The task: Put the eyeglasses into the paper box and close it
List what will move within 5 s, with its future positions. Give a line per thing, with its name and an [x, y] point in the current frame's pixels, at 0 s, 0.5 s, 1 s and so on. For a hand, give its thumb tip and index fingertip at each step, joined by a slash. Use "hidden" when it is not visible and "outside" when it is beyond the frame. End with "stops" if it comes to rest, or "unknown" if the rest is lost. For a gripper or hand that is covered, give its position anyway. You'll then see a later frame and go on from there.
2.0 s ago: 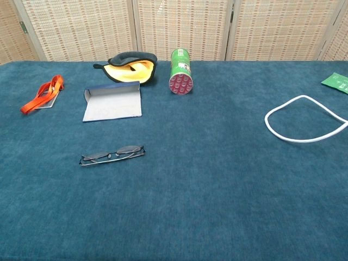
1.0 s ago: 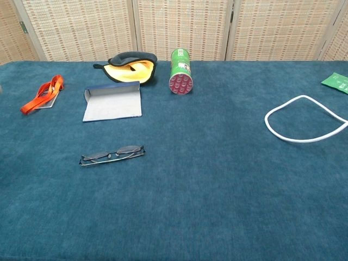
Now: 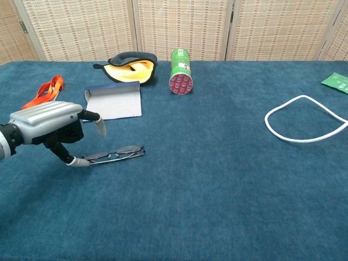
thin-framed eyeglasses: [113, 156] [113, 155] [111, 155] [111, 155] [111, 155] [110, 148] [108, 126] [106, 103] [108, 98] [109, 103] [111, 105]
left robot hand: [89, 164]/[104, 136] [92, 157]/[104, 134] [99, 154]/[107, 138] [110, 157]/[113, 149] [109, 156]/[106, 152] [107, 148]/[105, 144] [106, 125]/[104, 121] [106, 102]/[103, 99] [109, 97]/[106, 94] [112, 102]/[113, 81] [112, 99]/[116, 71]

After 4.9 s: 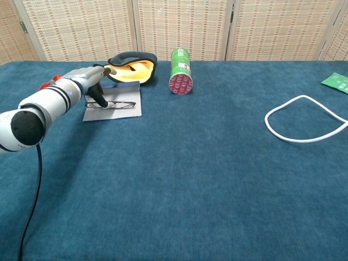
thin-framed eyeglasses: [111, 105] [113, 103] [113, 103] [114, 103] [118, 111] [116, 118] [116, 118] [117, 118] [119, 116] [124, 110] [127, 109]
blue paper box with white lining: [113, 102] [113, 102] [113, 102] [113, 102] [117, 110] [117, 117] stops
left robot hand: [114, 103]/[116, 72] [107, 86]/[115, 69] [107, 80]/[112, 76] [113, 79]/[116, 84] [130, 83]/[133, 88] [129, 87]/[136, 93] [114, 105]/[126, 92] [107, 118]/[123, 92] [117, 115]/[132, 90] [126, 109]/[139, 85] [128, 108]/[139, 81]

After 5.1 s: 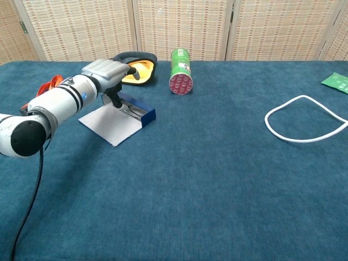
thin-framed eyeglasses: [127, 109] [127, 109] [127, 109] [127, 109] [127, 109] [128, 109] [131, 106] [133, 104] [132, 105] [129, 108] [110, 118]
blue paper box with white lining: [117, 117] [117, 117] [117, 117] [117, 117] [117, 117] [118, 116] [123, 113] [128, 108] [131, 107] [127, 110] [108, 119]
left robot hand: [128, 108]/[139, 79] [119, 110]/[134, 72] [100, 125]/[119, 86] [101, 138]/[121, 101] [103, 141]/[121, 105] [105, 141]/[123, 105] [110, 135]/[123, 104] [118, 121]/[125, 97] [121, 112]/[121, 105] [113, 116]/[114, 111] [90, 123]/[92, 118]

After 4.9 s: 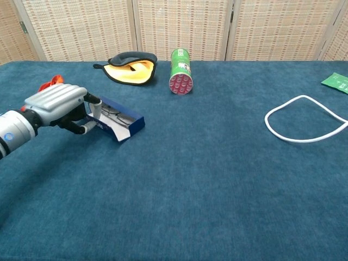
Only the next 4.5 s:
thin-framed eyeglasses: [115, 116] [94, 122] hidden hidden hidden hidden hidden hidden hidden hidden
blue paper box with white lining: [114, 118] [94, 123] [98, 121] [96, 121] [96, 121] [96, 121] [98, 120] [101, 120] stops
left robot hand: [95, 123]/[97, 118] [79, 120]/[81, 114] [94, 111]/[98, 103] [94, 109]/[106, 95] [85, 109]/[100, 85] [77, 118]/[94, 91] [87, 126]/[100, 104] [90, 124]/[104, 96] [54, 115]/[65, 74] [7, 106]/[9, 60]

